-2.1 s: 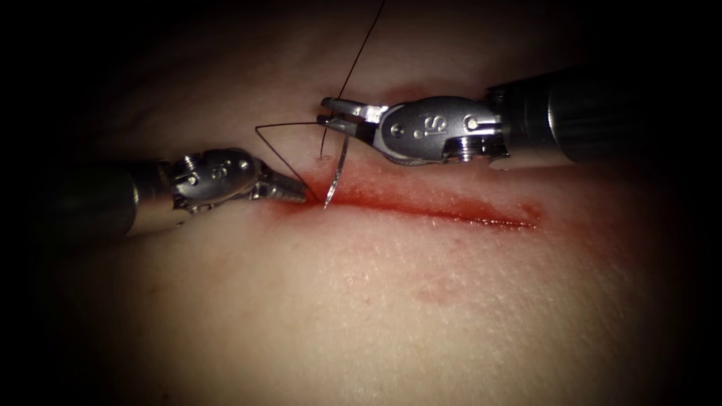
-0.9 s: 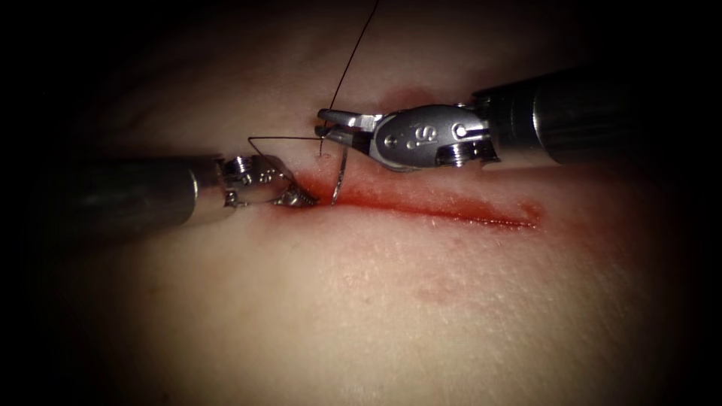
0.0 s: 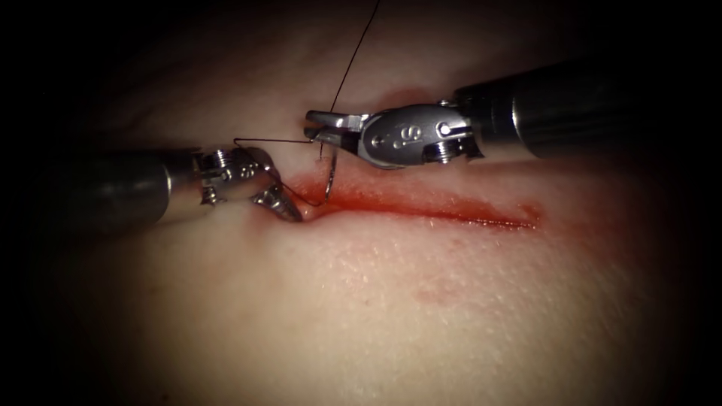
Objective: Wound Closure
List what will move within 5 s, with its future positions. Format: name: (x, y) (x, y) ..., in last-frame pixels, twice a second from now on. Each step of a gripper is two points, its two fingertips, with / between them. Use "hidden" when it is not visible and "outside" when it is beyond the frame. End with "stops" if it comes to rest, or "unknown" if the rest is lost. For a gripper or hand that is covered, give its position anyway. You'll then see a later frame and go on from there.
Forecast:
curved suture needle: (331, 162) (322, 169) (318, 173) (318, 182) (318, 184) (318, 187) (318, 189) (317, 189) stops
right gripper: (307, 116)/(305, 132) (299, 129)/(297, 143) (293, 133)/(292, 147) (296, 147)/(293, 158) (296, 149)/(294, 161) (296, 151)/(294, 163) (297, 153)/(294, 166) (297, 152)/(295, 165) (297, 151)/(295, 165) (297, 150)/(295, 164) (299, 144)/(295, 158)

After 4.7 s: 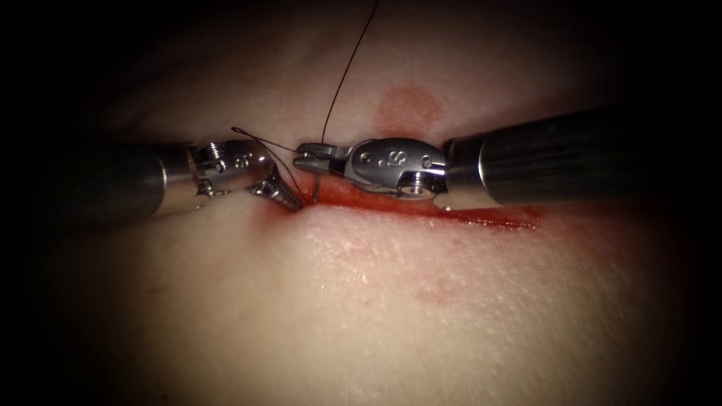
curved suture needle: (314, 187) (315, 183) (315, 182) (314, 180) (311, 181) (307, 186) (305, 190) (301, 191) (301, 193) (305, 186) (327, 160)
black suture thread: (302, 122) (303, 118) (303, 115) (304, 111) (302, 111) (299, 113) (301, 113) (314, 109) (314, 109) (315, 107) (317, 100)
left gripper: (302, 205)/(297, 211) (299, 204)/(293, 210) (298, 203)/(292, 209) (298, 200)/(292, 207) (297, 200)/(292, 206) (298, 201)/(293, 207) (300, 203)/(294, 208) (298, 201)/(293, 206) (299, 201)/(293, 207) (292, 202)/(287, 208) (287, 200)/(284, 209)
right gripper: (297, 149)/(293, 162) (301, 141)/(297, 155) (301, 138)/(297, 150) (300, 133)/(295, 147) (296, 135)/(291, 149) (291, 142)/(287, 157) (288, 149)/(284, 162) (282, 156)/(278, 166) (282, 159)/(278, 169) (286, 151)/(282, 162) (308, 124)/(304, 136)

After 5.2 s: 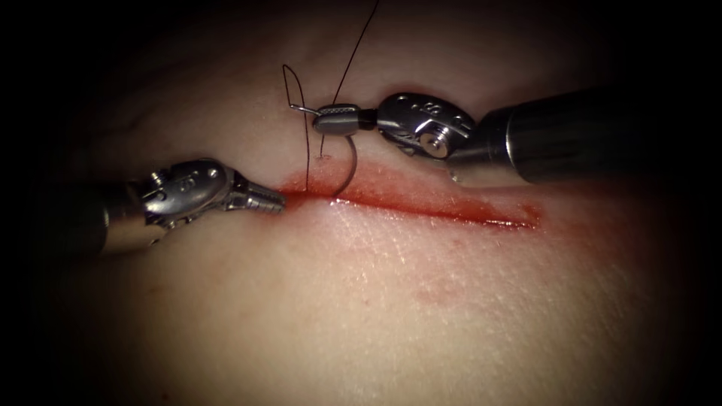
curved suture needle: (335, 149) (336, 156) (337, 162) (327, 171) (317, 178) (316, 173) (319, 160) (320, 144) (319, 144) (316, 147) (314, 149)
black suture thread: (318, 97) (316, 100) (313, 103) (310, 109) (308, 115) (308, 114) (310, 112) (309, 100) (307, 101) (305, 104) (303, 107)
left gripper: (285, 198)/(283, 210) (302, 186)/(297, 209) (319, 174)/(311, 209) (333, 174)/(324, 211) (343, 182)/(336, 213) (343, 197)/(340, 208) (345, 183)/(342, 193) (345, 174)/(342, 184) (342, 171)/(339, 180) (340, 170)/(337, 179) (337, 169)/(334, 179)
right gripper: (317, 113)/(312, 125) (321, 118)/(317, 132) (324, 124)/(322, 138) (314, 133)/(314, 148) (303, 141)/(304, 156) (301, 142)/(303, 159) (307, 129)/(308, 159) (319, 96)/(306, 150) (321, 98)/(300, 151) (318, 104)/(302, 143) (315, 110)/(304, 135)

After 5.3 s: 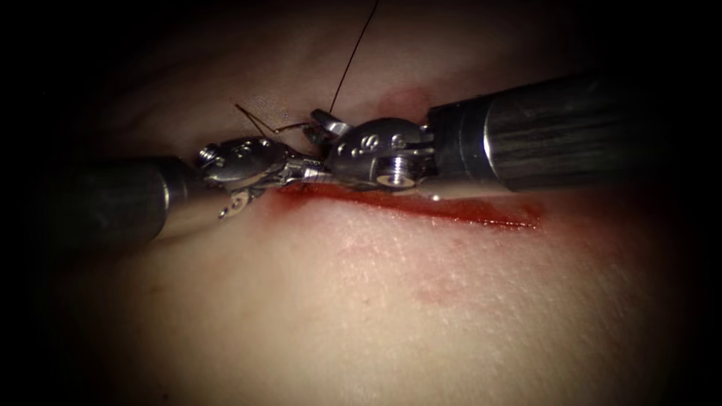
curved suture needle: (312, 151) (316, 150) (327, 152) (327, 155) (314, 164) (303, 174) (301, 179) (296, 191) (296, 191) (295, 190) (291, 201)
black suture thread: (302, 109) (305, 110) (308, 111) (303, 117) (294, 128) (288, 138) (288, 140) (287, 140) (289, 135) (291, 127) (287, 132)
left gripper: (335, 168)/(333, 178) (335, 163)/(338, 180) (316, 168)/(322, 199) (279, 181)/(281, 222) (265, 188)/(266, 230) (268, 189)/(269, 231) stops
right gripper: (314, 114)/(305, 130) (319, 111)/(312, 127) (328, 110)/(321, 125) (320, 115)/(316, 131) (302, 128)/(301, 144) (287, 140)/(287, 155) (285, 144)/(285, 159) (280, 159)/(279, 174) (284, 157)/(281, 172) (286, 155)/(283, 168) (280, 167)/(279, 179)

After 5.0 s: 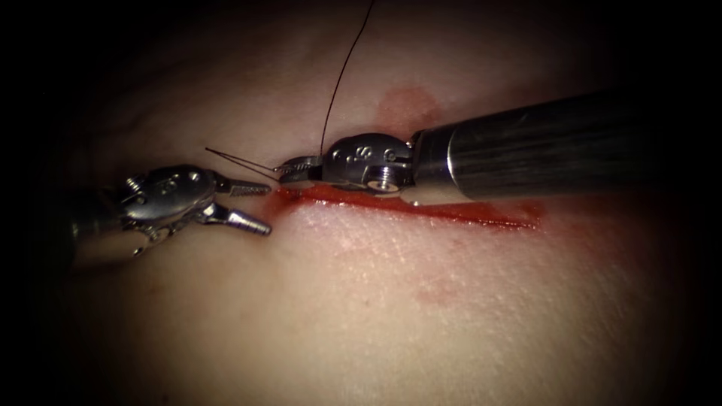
curved suture needle: (291, 201) (291, 200) (291, 200) (291, 198) (295, 194) (298, 191) (301, 188) (297, 188) (293, 189) (290, 195) (286, 203)
black suture thread: (287, 132) (287, 130) (288, 128) (289, 124) (292, 121) (295, 117) (297, 114) (292, 115) (289, 115) stops
right gripper: (280, 167)/(279, 179) (282, 166)/(280, 180) (284, 166)/(281, 181) (285, 163)/(282, 179) (289, 157)/(286, 173) (292, 153)/(290, 168) (297, 148)/(294, 164) (290, 151)/(288, 165) (284, 154)/(282, 168) (282, 160)/(280, 173) (277, 168)/(275, 180)

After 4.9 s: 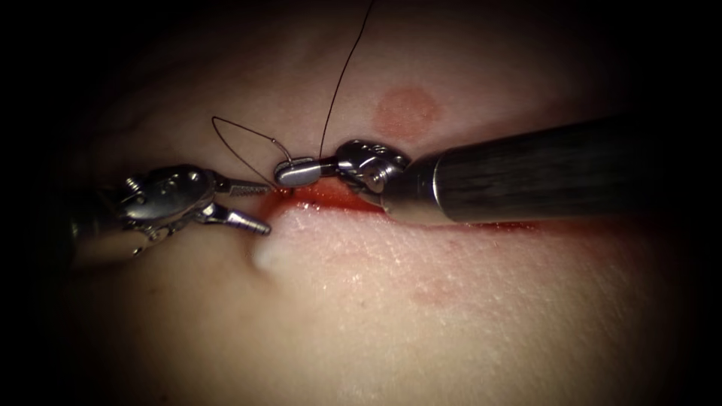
curved suture needle: (287, 202) (284, 207) (283, 210) (284, 210) (280, 218) (278, 225) (287, 217) (294, 209) stops
left gripper: (270, 188)/(270, 231) (268, 189)/(268, 230) (266, 189)/(267, 230) (266, 189)/(266, 230) (266, 189)/(266, 230) (265, 190)/(265, 231) (257, 194)/(257, 235) (252, 197)/(250, 238) stops
right gripper: (278, 167)/(275, 179) (275, 173)/(272, 185) (272, 180)/(271, 191) (274, 182)/(273, 193) (269, 189)/(268, 198) (266, 192)/(265, 202) (276, 173)/(274, 193) (286, 155)/(281, 185) (291, 147)/(282, 181) (290, 149)/(282, 175) (289, 151)/(283, 170)

